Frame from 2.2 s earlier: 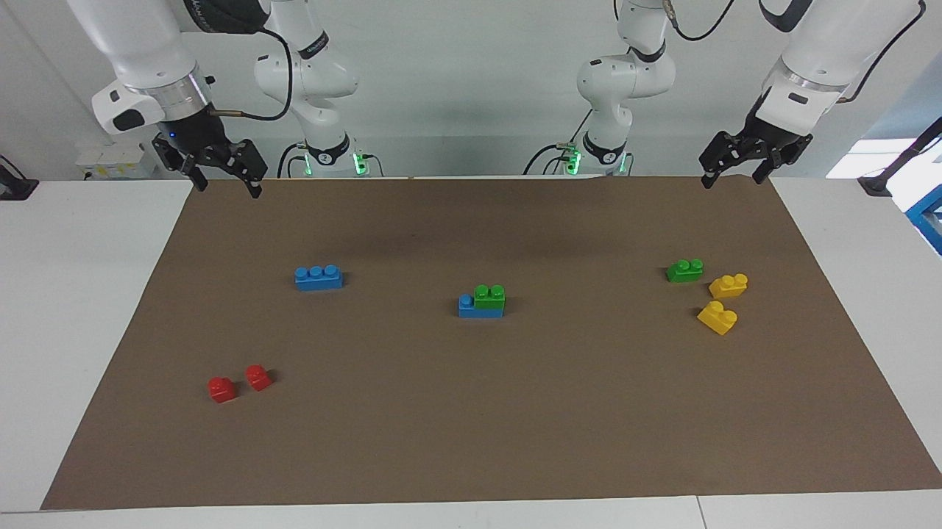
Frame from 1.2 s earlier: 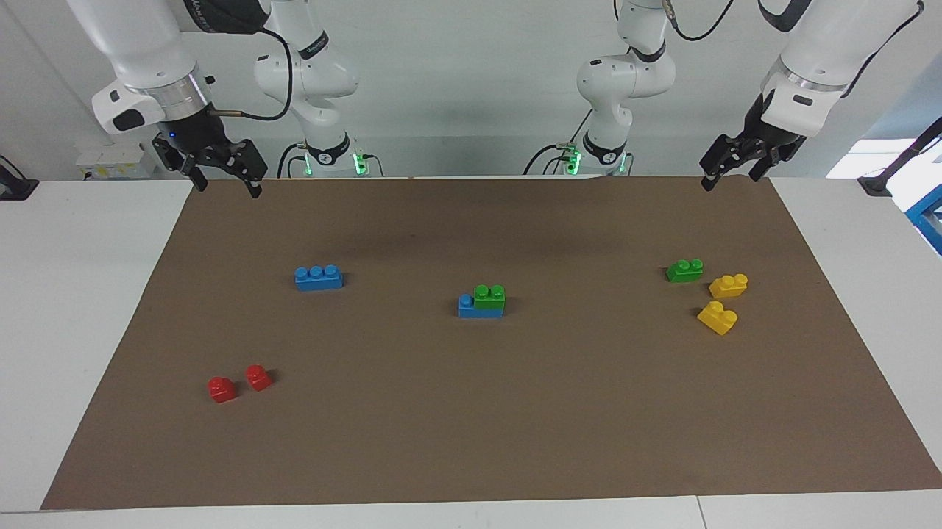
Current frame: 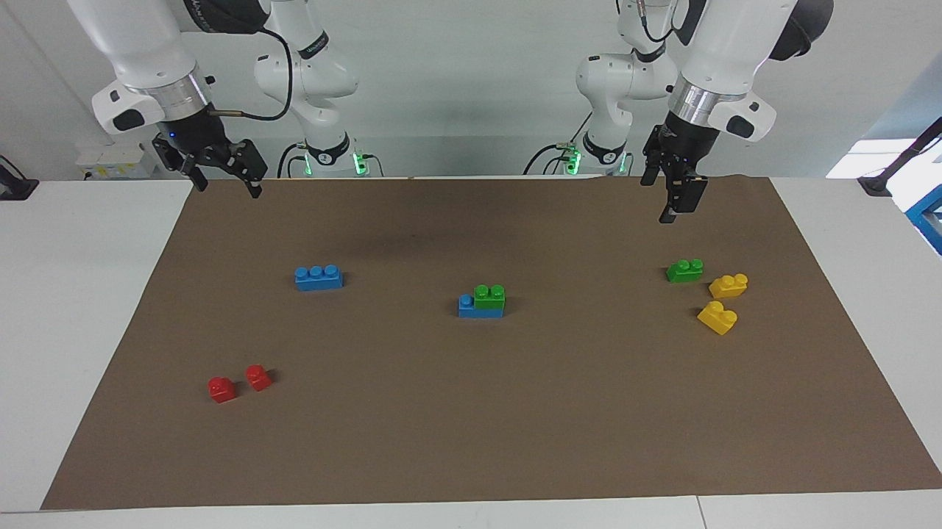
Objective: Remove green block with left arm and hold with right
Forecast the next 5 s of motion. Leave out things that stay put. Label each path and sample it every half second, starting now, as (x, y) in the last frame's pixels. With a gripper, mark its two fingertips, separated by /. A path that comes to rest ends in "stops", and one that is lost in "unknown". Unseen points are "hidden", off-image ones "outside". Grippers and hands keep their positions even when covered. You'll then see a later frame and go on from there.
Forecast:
robot's left gripper: (668, 220)/(649, 186) (640, 220)/(621, 186) (570, 245)/(555, 210) (526, 272)/(514, 237) (513, 289)/(502, 254) (505, 306)/(495, 270) (506, 314)/(495, 279) stops
robot's right gripper: (205, 187)/(256, 194) (202, 186)/(252, 193) (185, 184)/(233, 193) (181, 180)/(223, 196) (258, 192)/(267, 222) (327, 221)/(328, 257) (372, 237)/(371, 276) (403, 259)/(400, 297) (416, 280)/(413, 316) (430, 289)/(426, 325) (447, 287)/(445, 321)

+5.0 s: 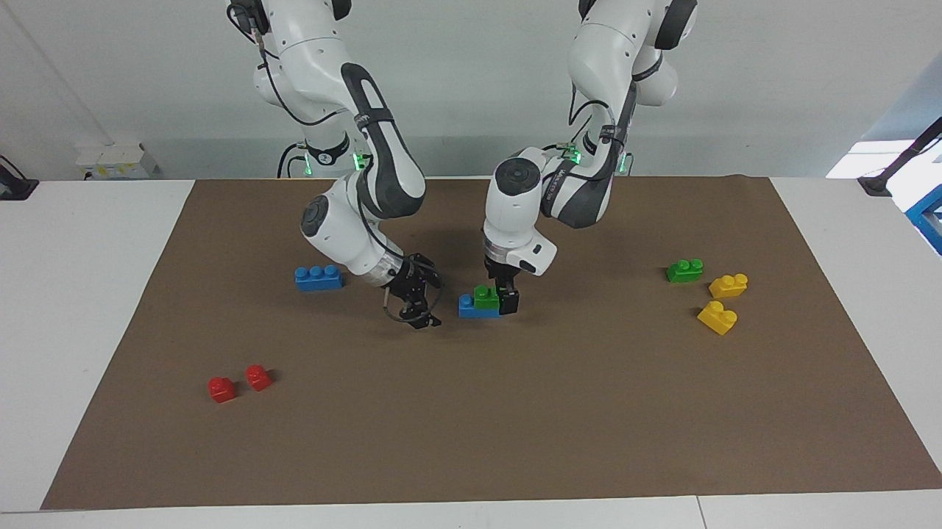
green block: (490, 297) (490, 297) (490, 297) (490, 296) (490, 295) (490, 295) (490, 296) (493, 284) (528, 265) (598, 273) (648, 287)
long blue block: (480, 306) (480, 306) (480, 306) (480, 306) (481, 306) (481, 306) (481, 306) (480, 307) (470, 308) (429, 311) (368, 312)
robot's left gripper: (504, 313)/(493, 280) (504, 313)/(493, 280) (504, 313)/(492, 281) (504, 314)/(492, 281) (505, 315)/(492, 282) (504, 315)/(496, 288) (499, 309)/(496, 296) (504, 302)/(501, 289) (531, 266)/(528, 253) (615, 289)/(615, 275) (676, 302)/(677, 290)
robot's right gripper: (447, 287)/(445, 321) (454, 286)/(452, 320) (464, 287)/(462, 320) (467, 294)/(465, 321) (469, 303)/(468, 315) (468, 303)/(468, 315) (467, 305)/(467, 317) (470, 305)/(469, 317) (468, 306)/(467, 318) (407, 312)/(408, 324) (354, 313)/(355, 325)

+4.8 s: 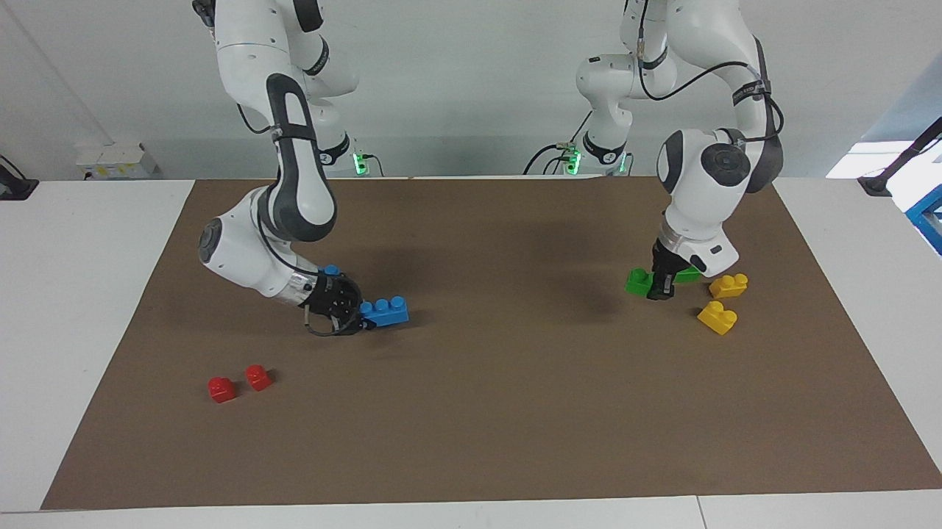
green block: (643, 284) (656, 293) (658, 300) stops
long blue block: (386, 312) (341, 313) (321, 313) stops
robot's left gripper: (659, 299)/(660, 286) (674, 308)/(677, 297) (664, 317)/(669, 306) (662, 319)/(668, 308) (663, 326)/(679, 300) (685, 314)/(710, 291) (702, 264)/(742, 251) (718, 201)/(763, 190) (716, 190)/(766, 184) stops
robot's right gripper: (366, 313)/(367, 326) (329, 314)/(330, 326) (311, 314)/(311, 326) (312, 315)/(312, 327) (315, 317)/(315, 329) (315, 315)/(316, 334) (316, 298)/(317, 331) (293, 268)/(302, 298) (255, 206)/(282, 224) (219, 178)/(267, 182) (207, 171)/(260, 174)

